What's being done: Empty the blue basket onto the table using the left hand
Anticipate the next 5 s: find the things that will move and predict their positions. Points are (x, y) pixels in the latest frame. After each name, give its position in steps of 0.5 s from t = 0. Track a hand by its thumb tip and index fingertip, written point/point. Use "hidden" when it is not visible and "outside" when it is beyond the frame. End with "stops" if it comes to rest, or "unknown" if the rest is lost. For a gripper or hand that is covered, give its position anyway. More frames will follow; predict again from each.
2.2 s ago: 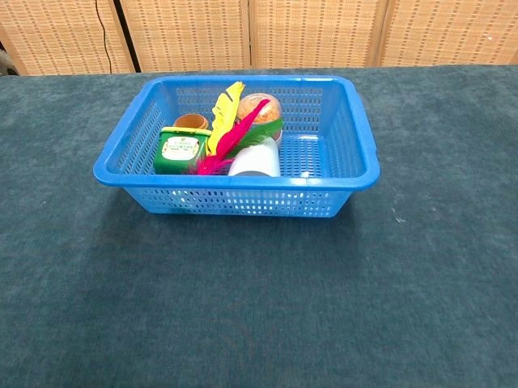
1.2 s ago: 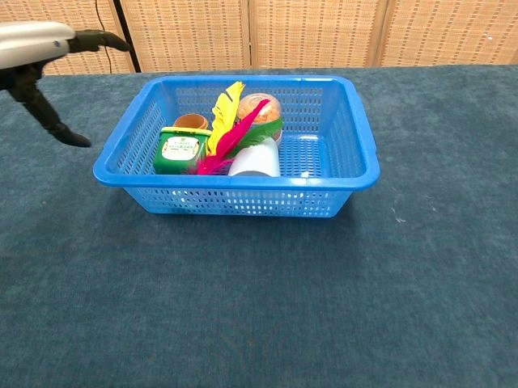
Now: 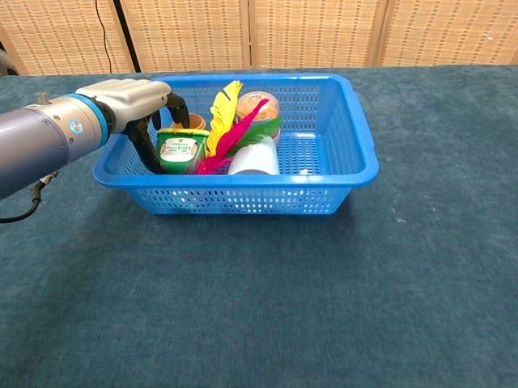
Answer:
green container with yellow lid: (180, 154) (172, 128) (124, 57) (32, 86) (0, 158) (0, 162) (0, 162) (0, 162) (0, 162) hidden hidden
colorful feather shuttlecock: (227, 137) (225, 136) (222, 137) (221, 137) (221, 137) (221, 137) (221, 137) (221, 137) (222, 137) (223, 138) (216, 136)
small green and terracotta pot: (189, 133) (184, 132) (179, 134) stops
left robot hand: (162, 171)/(187, 125) (159, 141)/(177, 96) (111, 68)/(123, 19) (33, 89)/(39, 40) (63, 134)/(72, 57) (130, 105)/(140, 21) (198, 130)/(195, 67) (235, 136)/(221, 80) (249, 136)/(234, 81) (254, 135)/(238, 82) (231, 136)/(228, 93)

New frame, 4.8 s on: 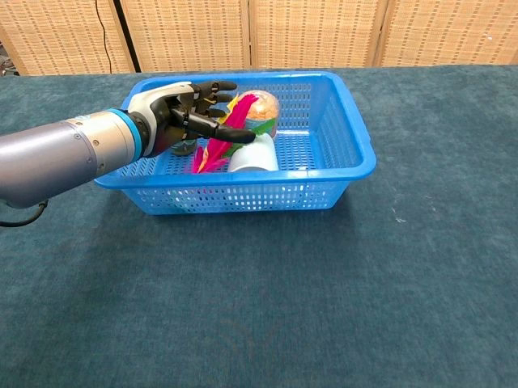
colorful feather shuttlecock: (223, 140) (205, 123) (186, 98) (142, 74) (71, 105) (44, 116) stops
left robot hand: (253, 137)/(236, 86) (215, 121)/(221, 87) (204, 85)/(215, 61) (172, 45)/(174, 16) (119, 60)/(105, 10) (99, 78)/(83, 2) (160, 132)/(201, 45) (220, 136)/(257, 59) (230, 131)/(262, 57) (233, 129)/(258, 78) (238, 128)/(259, 85)

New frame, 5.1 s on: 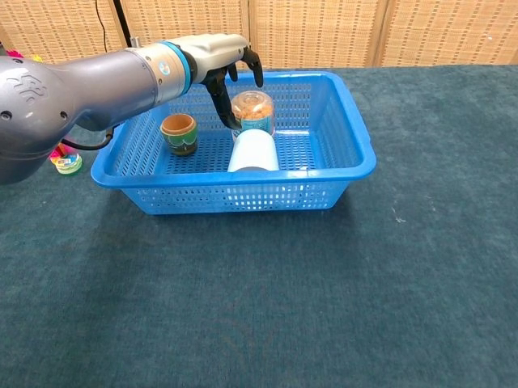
clear jar with blue label: (253, 119) (253, 119) (252, 120) (252, 114) (234, 62) (146, 36) (103, 63) (103, 111) (104, 117) stops
pale blue mug: (255, 161) (255, 161) (255, 161) (255, 161) (256, 159) (256, 159) (256, 159) (256, 159) (256, 159) (258, 159) (268, 152)
left robot hand: (240, 128)/(260, 86) (248, 129)/(267, 87) (253, 128)/(269, 95) (255, 121)/(267, 87) (236, 66)/(246, 27) (145, 37)/(147, 0) (96, 51)/(90, 3) (90, 77)/(78, 8) (156, 118)/(219, 30) (207, 154)/(270, 83) (228, 159)/(273, 107)

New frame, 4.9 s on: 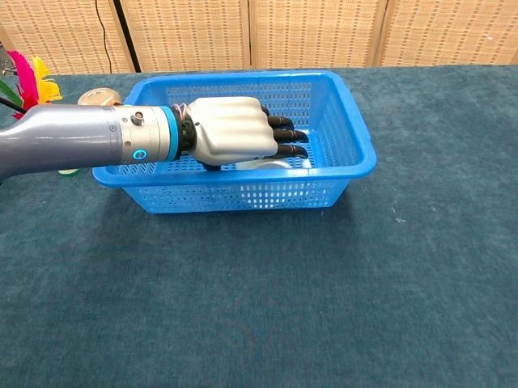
pale blue mug: (264, 158) (283, 128) (346, 57) (323, 222) (294, 291) (284, 296) stops
small green and terracotta pot: hidden (181, 134) (181, 134) (181, 134) (181, 134) (181, 134) (181, 134) (181, 134) (181, 134) (181, 134) (192, 137)
left robot hand: (223, 166)/(269, 116) (250, 133)/(291, 71) (285, 77)/(356, 0) (275, 204)/(332, 144) (264, 254)/(325, 194) (260, 190)/(348, 114) (238, 122)/(306, 42) (226, 124)/(261, 59) (212, 140)/(238, 82) (193, 153)/(218, 97) (180, 158)/(210, 103)

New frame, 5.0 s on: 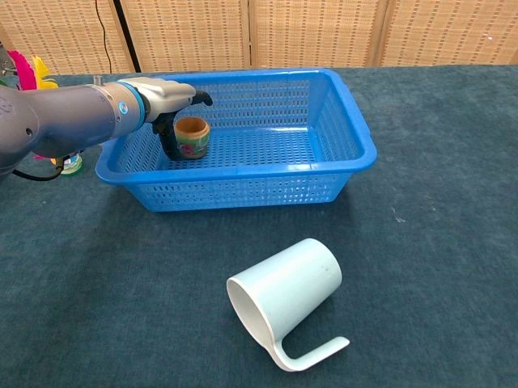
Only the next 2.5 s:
small green and terracotta pot: (192, 137) (193, 145) (194, 128) (176, 72) (71, 57) (0, 141)
left robot hand: (180, 158)/(210, 103) (178, 152)/(197, 122) (180, 135)/(199, 105) (159, 83)/(176, 44) (65, 50)/(73, 2) outside

